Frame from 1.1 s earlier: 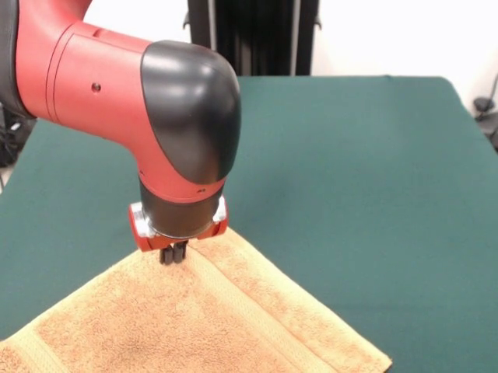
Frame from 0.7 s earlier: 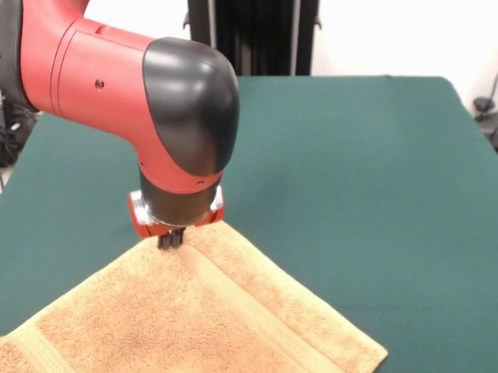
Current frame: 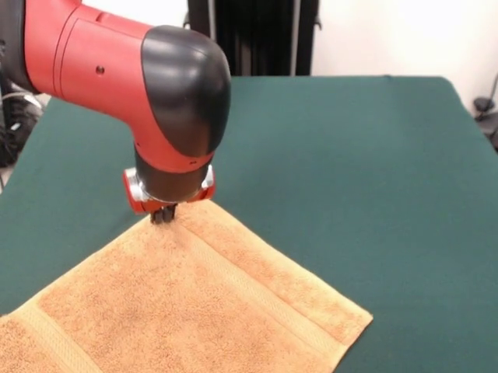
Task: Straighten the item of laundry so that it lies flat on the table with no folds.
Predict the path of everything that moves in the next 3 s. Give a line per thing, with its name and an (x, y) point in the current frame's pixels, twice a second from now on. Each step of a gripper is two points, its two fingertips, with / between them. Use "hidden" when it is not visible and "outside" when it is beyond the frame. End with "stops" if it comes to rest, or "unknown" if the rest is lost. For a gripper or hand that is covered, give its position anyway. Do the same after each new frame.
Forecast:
gripper: (165, 222)/(165, 222) (166, 179)/(166, 179) (169, 121)/(169, 121) (135, 104)/(135, 104) (62, 89)/(62, 89) outside unknown

